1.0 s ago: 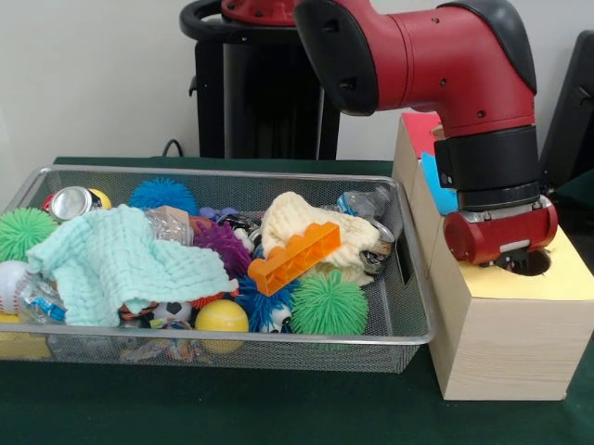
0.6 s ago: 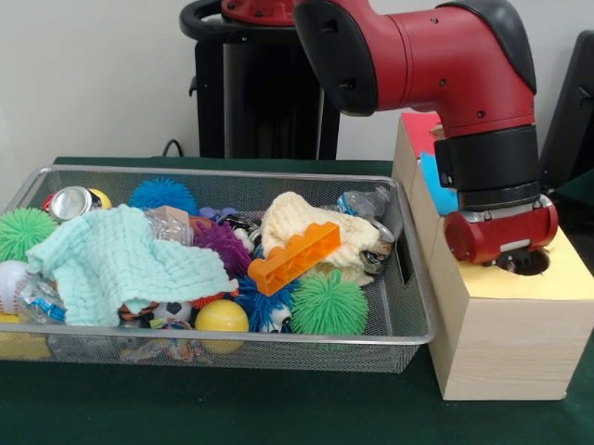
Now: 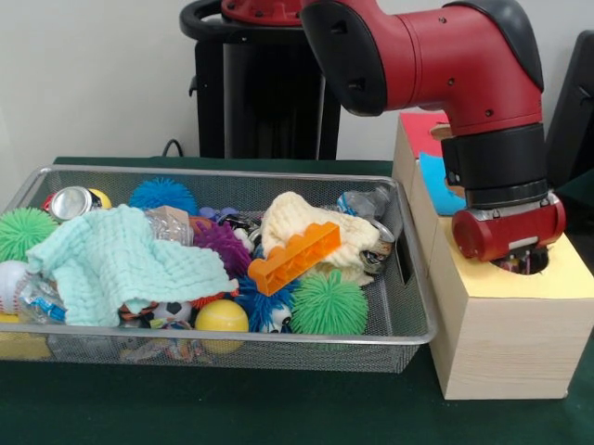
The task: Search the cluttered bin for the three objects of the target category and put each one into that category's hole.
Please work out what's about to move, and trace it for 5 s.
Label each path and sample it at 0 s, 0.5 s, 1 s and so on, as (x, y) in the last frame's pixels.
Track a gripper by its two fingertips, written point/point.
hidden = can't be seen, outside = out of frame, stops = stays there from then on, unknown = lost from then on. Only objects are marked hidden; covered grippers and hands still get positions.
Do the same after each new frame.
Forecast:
colorful plastic wrapper: (519, 268) (513, 257) (515, 258) (515, 258) (515, 259) (515, 260) (515, 259) (517, 257) (518, 252) (509, 247) (508, 246)
gripper: (531, 307)/(508, 315) (527, 268)/(501, 277) (529, 256)/(503, 264) (527, 257)/(501, 265) (526, 258)/(501, 265) (517, 263)/(517, 263) (522, 269)/(522, 269) (530, 259)/(530, 259) (531, 250)/(526, 251) (533, 237)/(503, 246) (517, 222)/(486, 230)

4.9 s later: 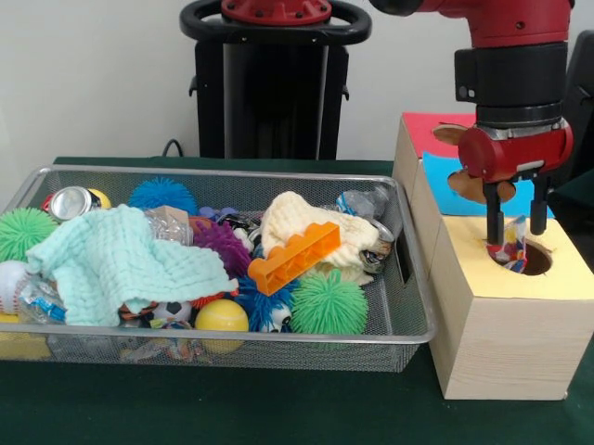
gripper: (527, 232)/(497, 240) (493, 210)/(458, 216) (490, 200)/(456, 205) (474, 196)/(442, 198) (416, 193)/(379, 192) (305, 177)/(259, 171) (124, 137)/(73, 129) (49, 114)/outside (114, 138)/(48, 136) (197, 180)/(133, 180) (235, 189)/(171, 190)

